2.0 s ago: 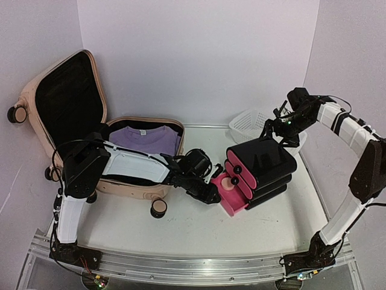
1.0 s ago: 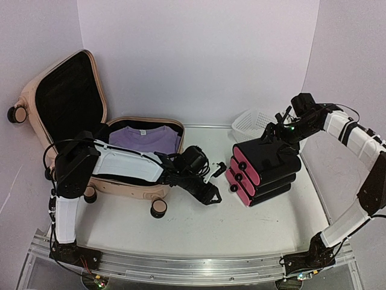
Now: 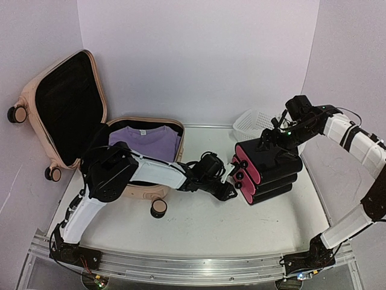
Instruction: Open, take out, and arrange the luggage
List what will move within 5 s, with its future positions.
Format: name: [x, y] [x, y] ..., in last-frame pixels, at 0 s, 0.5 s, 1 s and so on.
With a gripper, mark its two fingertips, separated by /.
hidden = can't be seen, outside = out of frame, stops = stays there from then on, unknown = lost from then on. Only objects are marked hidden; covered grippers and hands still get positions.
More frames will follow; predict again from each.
black and pink drawer organizer: [267, 170] [267, 170] [273, 177] [281, 186] [292, 195] [292, 196] [294, 197] [295, 197] [297, 196] [301, 194] [303, 192]
robot's left gripper: [231, 193]/[236, 196] [203, 177]/[214, 185] [160, 169]/[174, 179] [147, 169]/[163, 179] [150, 174]/[166, 184] [153, 171]/[169, 182] [157, 172]/[173, 183] [157, 173]/[174, 184] [157, 172]/[173, 183] [157, 172]/[173, 183] [150, 167]/[166, 177]
robot's right gripper: [256, 150]/[276, 158] [248, 141]/[269, 137] [236, 141]/[257, 135] [255, 158]/[277, 152] [271, 158]/[293, 149] [228, 200]/[249, 185] [242, 206]/[262, 189] [235, 209]/[254, 190] [248, 207]/[268, 190] [253, 198]/[273, 183] [236, 149]/[253, 136]

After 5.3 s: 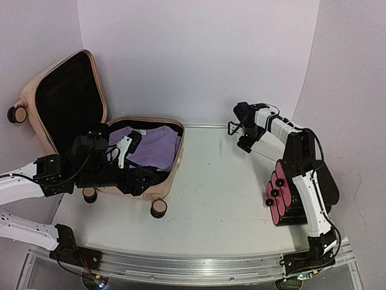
black and pink drawer organizer: [303, 192] [303, 192] [305, 195] [306, 201] stops
white plastic basket: [273, 138] [267, 143] [265, 154] [244, 163] [230, 166] stops
robot's left gripper: [142, 169]/[158, 178] [143, 174]/[160, 183] [150, 173]/[167, 183] [130, 157]/[150, 160] [125, 149]/[148, 153] [129, 151]/[151, 156] [142, 145]/[150, 167] [160, 150]/[158, 164] [166, 158]/[162, 173] [166, 162]/[164, 170] [166, 157]/[166, 159]
robot's right gripper: [248, 152]/[258, 138] [245, 155]/[246, 153] [248, 172]/[249, 171] [225, 189]/[225, 185] [214, 195]/[215, 190] [207, 191]/[211, 181] [210, 179]/[226, 162] [238, 189]/[255, 174] [240, 188]/[257, 175] [238, 191]/[255, 178] [231, 172]/[255, 167]

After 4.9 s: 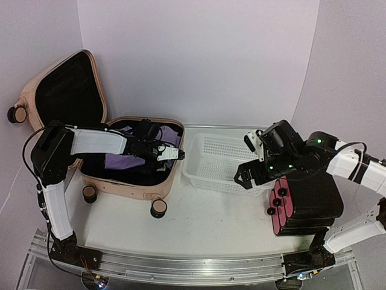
purple shirt: [142, 148] [142, 149] [141, 149] [139, 151] [138, 152] [137, 152] [136, 152] [144, 156] [162, 155] [179, 154] [197, 153]
robot's left gripper: [166, 160]/[166, 162] [163, 149]/[163, 151] [160, 148]/[161, 150] [160, 142]/[161, 144] [159, 141]/[160, 143] [155, 138]/[156, 139] [153, 140]/[154, 141] [154, 148]/[156, 150] [149, 157]/[156, 166] [141, 154]/[148, 164] [143, 157]/[149, 166]
robot's right gripper: [235, 179]/[258, 172] [199, 131]/[224, 140] [184, 126]/[203, 143] [176, 121]/[188, 143] [168, 133]/[173, 154] [167, 136]/[168, 154] [166, 141]/[166, 145] [162, 137]/[162, 137] [182, 129]/[183, 130] [209, 134]/[210, 134] [233, 139]/[234, 139]

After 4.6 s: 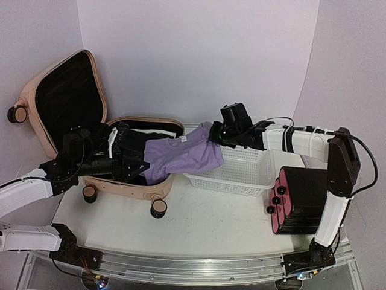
purple shirt: [183, 154] [200, 153] [222, 157] [231, 165] [234, 168] [233, 168] [228, 166] [225, 165] stops
robot's left gripper: [141, 155]/[148, 164] [143, 157]/[149, 166] [143, 158]/[149, 167] [143, 158]/[149, 167] [141, 160]/[149, 168] [143, 167]/[152, 171] [144, 167]/[152, 170] [149, 170]/[157, 171] [151, 169]/[160, 171] [139, 162]/[152, 165] [134, 144]/[153, 150]
robot's right gripper: [213, 134]/[214, 134] [235, 141]/[236, 141] [252, 141]/[253, 141] [257, 151]/[258, 151] [258, 137]/[271, 136] [220, 166]/[220, 166] [212, 170]/[212, 170] [193, 161]/[195, 162] [228, 152]/[237, 152] [248, 175]/[253, 174] [243, 166]/[256, 164]

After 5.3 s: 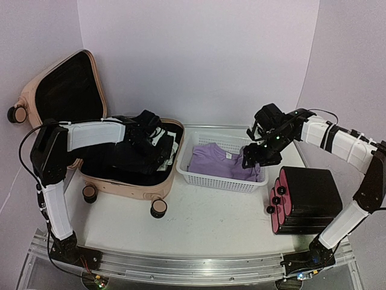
dark folded jeans: [142, 153] [142, 153] [141, 150] [146, 150] [150, 153] [164, 152] [192, 143] [214, 153] [224, 159] [227, 163] [228, 164]
robot's left gripper: [145, 153]/[162, 163] [146, 159]/[156, 168] [146, 153]/[149, 155] [146, 146]/[149, 147] [150, 152]/[153, 153] [154, 154]/[162, 159] [131, 145]/[145, 154] [134, 151]/[148, 159] [134, 151]/[148, 158] [134, 152]/[149, 160] [137, 161]/[153, 167]
robot's right gripper: [243, 166]/[260, 165] [241, 169]/[258, 168] [224, 158]/[240, 163] [178, 128]/[192, 146] [164, 131]/[175, 152] [165, 145]/[166, 147] [206, 134]/[208, 136] [229, 140]/[230, 143] [235, 151]/[237, 153] [247, 151]/[263, 149] [242, 178]/[250, 178]

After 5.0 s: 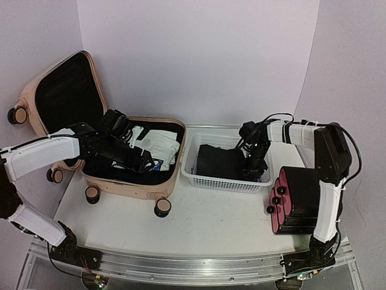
robot's left gripper: [137, 160]/[154, 166] [147, 156]/[163, 164] [155, 167]/[165, 172] [161, 166]/[169, 170] [162, 163]/[172, 170] [161, 162]/[170, 169] [161, 162]/[171, 170] [159, 166]/[170, 175] [159, 168]/[164, 171] [159, 163]/[160, 164] [154, 156]/[155, 156]
robot's right gripper: [242, 179]/[250, 179] [240, 148]/[259, 150] [246, 159]/[267, 159] [259, 154]/[283, 153] [257, 150]/[280, 149] [252, 147]/[275, 147] [244, 141]/[266, 143] [244, 141]/[267, 145] [243, 141]/[266, 145] [229, 136]/[251, 143] [196, 120]/[214, 136]

